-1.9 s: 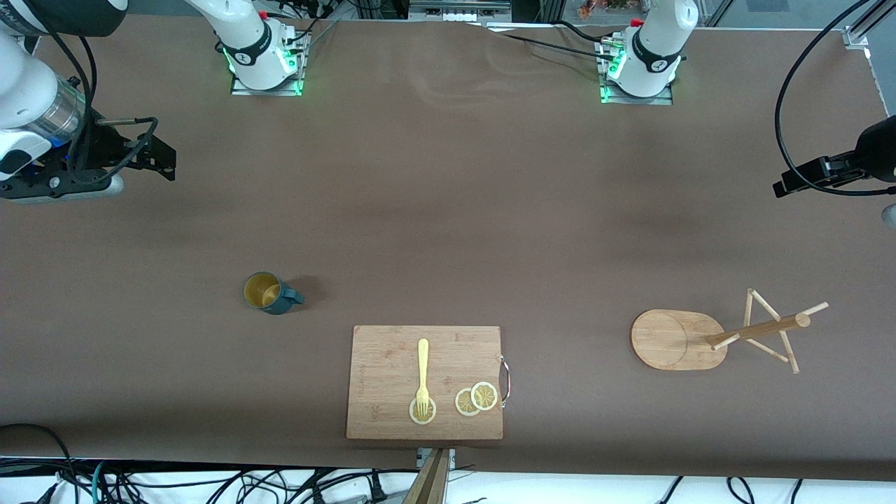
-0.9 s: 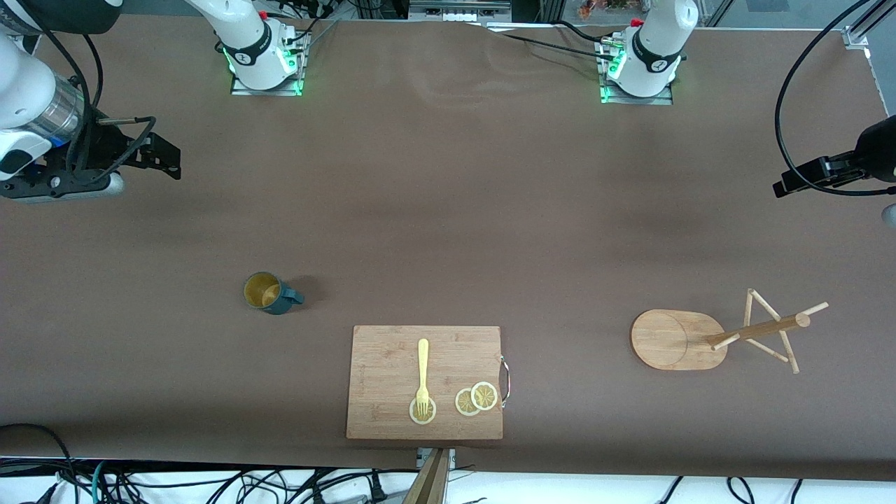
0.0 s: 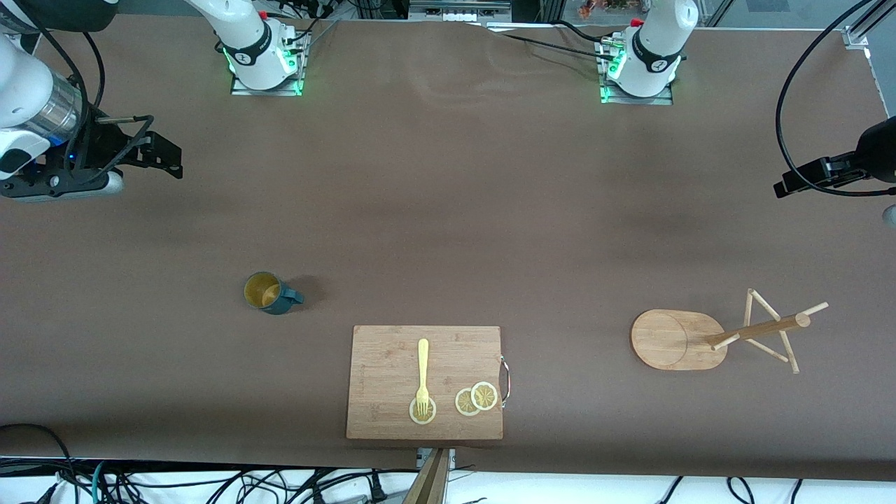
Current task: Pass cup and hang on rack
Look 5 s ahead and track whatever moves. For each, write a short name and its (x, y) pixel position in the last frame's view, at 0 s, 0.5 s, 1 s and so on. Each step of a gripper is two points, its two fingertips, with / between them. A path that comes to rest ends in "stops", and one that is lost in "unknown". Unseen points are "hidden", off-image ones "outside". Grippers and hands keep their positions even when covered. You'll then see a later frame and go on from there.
robot's right gripper: (123, 179)/(178, 174) (122, 179)/(177, 174) (122, 179)/(177, 174) (133, 188)/(186, 184) (169, 213)/(215, 209) (185, 260)/(227, 257) (213, 289)/(251, 286) (221, 292)/(252, 289) (226, 292)/(252, 290) (234, 291)/(253, 289) (243, 290)/(248, 290)

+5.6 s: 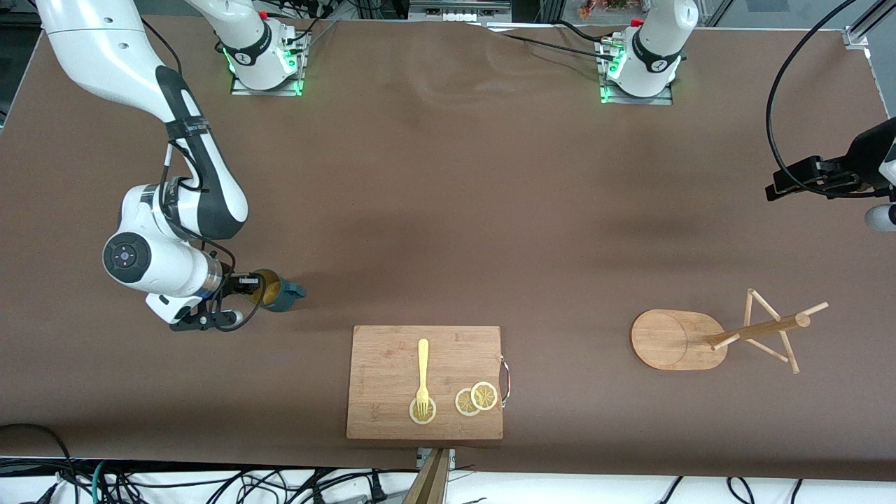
teal mug with yellow interior: (274, 290) (327, 272) (400, 241) (478, 202) (520, 186) stops
robot's left gripper: (769, 194)/(823, 192) (769, 194)/(823, 193) (770, 195)/(824, 193) (767, 196)/(821, 195) (745, 199)/(798, 200) (731, 198)/(784, 200) (720, 189)/(769, 205) (703, 175)/(733, 212) (658, 176)/(671, 218) (610, 189)/(615, 228) (569, 186)/(571, 222)
robot's right gripper: (248, 290)/(249, 289) (291, 276)/(292, 276) (379, 238)/(380, 238) (453, 201)/(455, 200) (508, 177)/(509, 177) (507, 181)/(508, 181) (506, 184)/(509, 184) (506, 183)/(525, 182) (426, 200)/(472, 203) (270, 233)/(321, 239) (178, 211)/(230, 212)

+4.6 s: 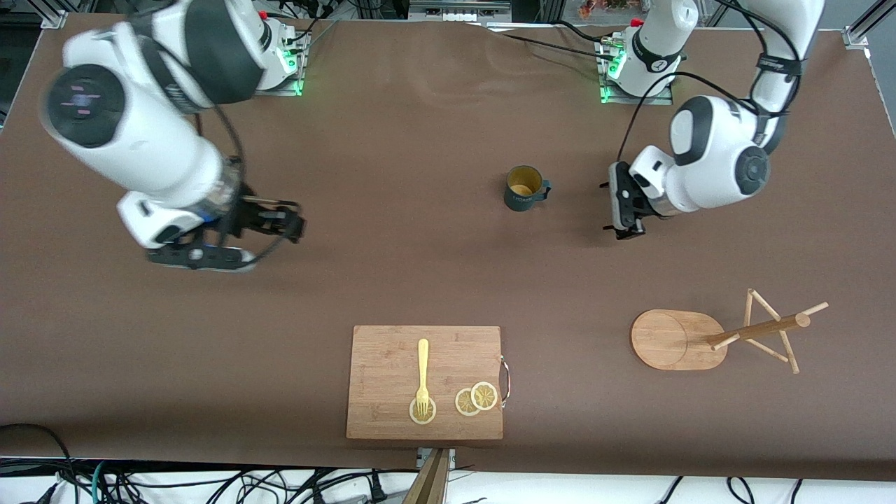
teal mug with yellow interior: (525, 188) (525, 188) (525, 188) (525, 188) (525, 188) (525, 188) (525, 188) (525, 188) (526, 189) (526, 191) (545, 196)
robot's left gripper: (603, 189)/(606, 227) (565, 186)/(567, 222) (565, 194)/(564, 228) (559, 193)/(558, 226) (555, 185)/(556, 218) (561, 179)/(565, 212) (550, 175)/(553, 208) (540, 175)/(544, 208) (531, 177)/(534, 200) (531, 186)/(532, 194) (536, 194)/(538, 202)
robot's right gripper: (243, 233)/(295, 238) (174, 208)/(226, 208) (136, 199)/(187, 198) (128, 184)/(180, 183) (127, 186)/(179, 185) (116, 193)/(170, 192) stops

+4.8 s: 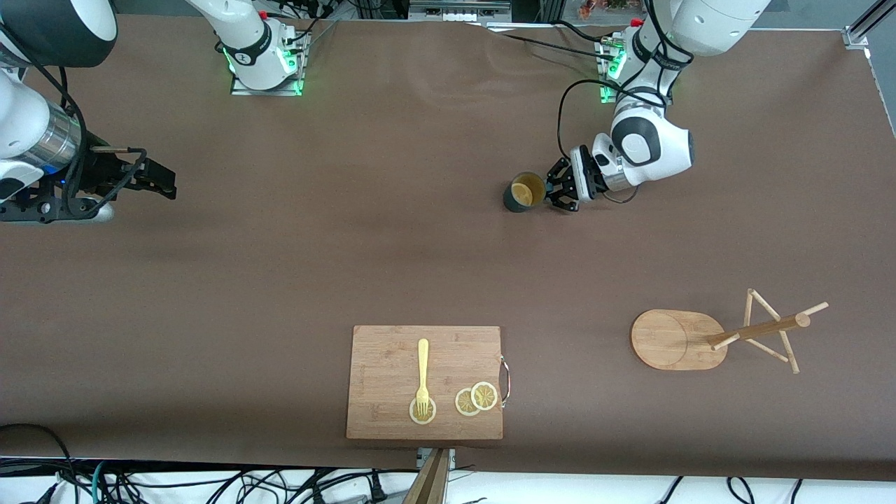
teal mug with yellow interior: (526, 192) (571, 202) (616, 212) (669, 224) (715, 261) (730, 285) (741, 298) stops
robot's left gripper: (535, 192)/(537, 199) (547, 193)/(550, 200) (599, 182)/(601, 187) (666, 188)/(664, 191) (715, 225)/(708, 226) (724, 254)/(717, 254) (737, 266)/(729, 265) (744, 269)/(725, 269) (757, 263)/(727, 265) (758, 242)/(737, 248) (767, 217)/(757, 224)

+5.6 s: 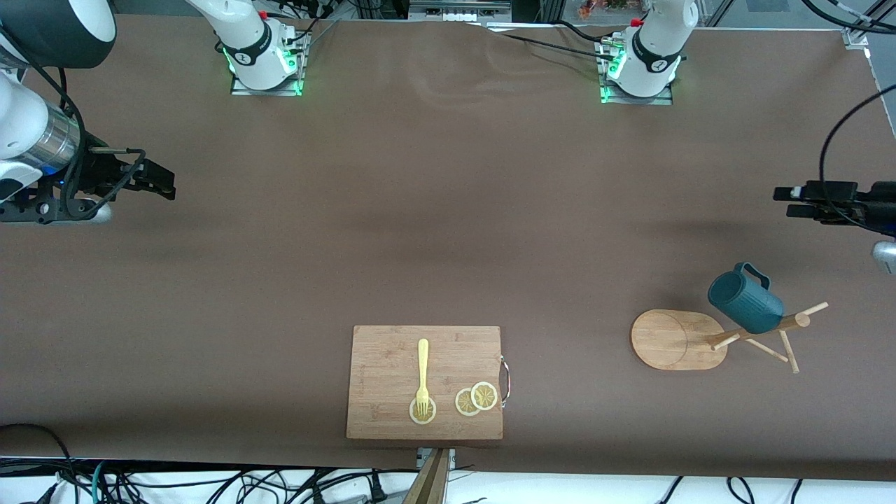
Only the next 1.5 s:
robot's left gripper: (772, 194)/(785, 209) (736, 205)/(779, 227) (771, 213)/(834, 233) (760, 190)/(822, 199)

